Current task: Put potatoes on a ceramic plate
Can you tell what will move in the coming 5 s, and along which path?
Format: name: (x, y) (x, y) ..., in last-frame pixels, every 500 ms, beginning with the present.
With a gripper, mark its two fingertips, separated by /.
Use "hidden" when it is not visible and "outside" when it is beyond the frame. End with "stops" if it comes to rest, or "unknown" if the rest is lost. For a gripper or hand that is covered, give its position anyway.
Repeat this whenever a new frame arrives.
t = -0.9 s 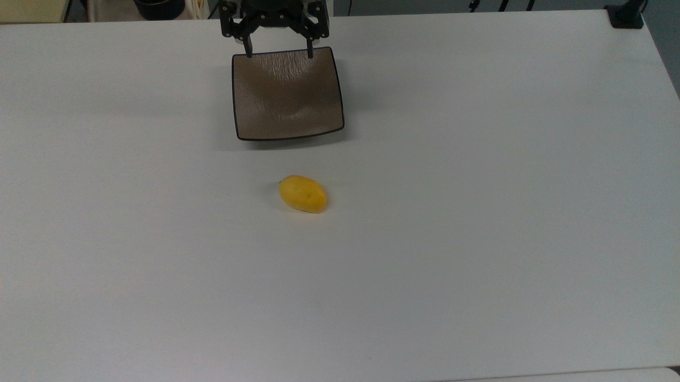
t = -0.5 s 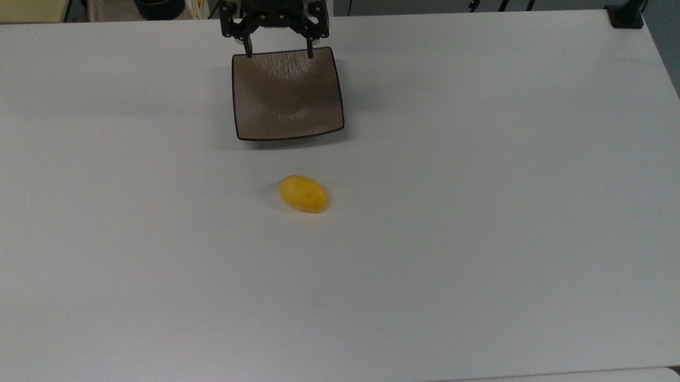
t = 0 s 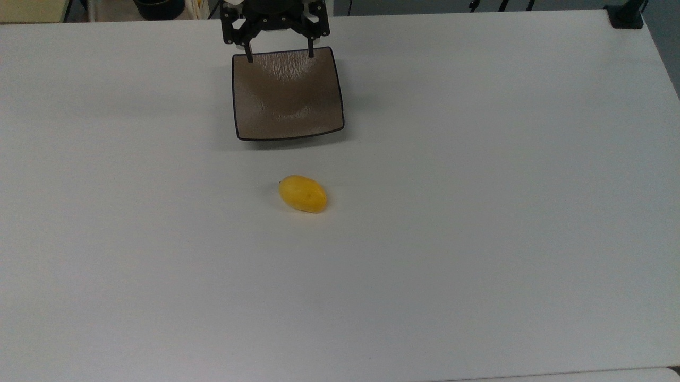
yellow potato: (303, 194) (303, 194) (303, 194) (303, 194) (303, 194) (303, 198) (304, 212) (304, 214) (306, 216) (304, 218) (306, 194)
gripper: (254, 58)/(309, 53) (257, 102)/(312, 94) (266, 145)/(312, 128) (271, 174)/(313, 154) (280, 193)/(317, 172) (283, 196)/(312, 178) (284, 196)/(305, 184) (279, 198)/(307, 182) (287, 208)/(325, 199) (287, 210)/(316, 204) (285, 195)/(315, 190)

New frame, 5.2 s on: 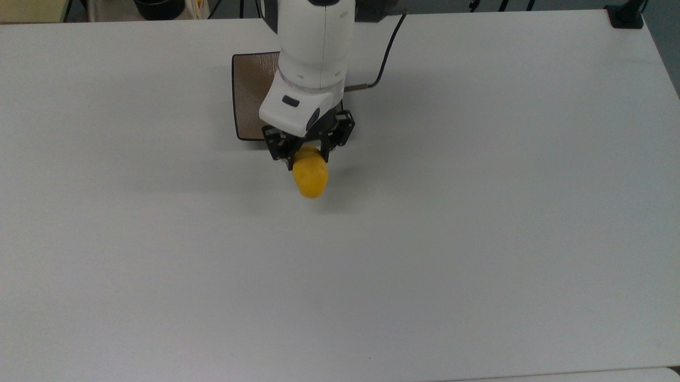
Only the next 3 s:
yellow potato: (309, 173) (317, 118) (316, 116) (286, 102) (273, 84) (282, 81) (282, 82)
gripper: (292, 164)/(322, 158) (299, 113)/(325, 102) (297, 110)/(324, 96) (291, 111)/(331, 90) (281, 88)/(330, 76) (249, 53)/(304, 51) (249, 51)/(303, 51)

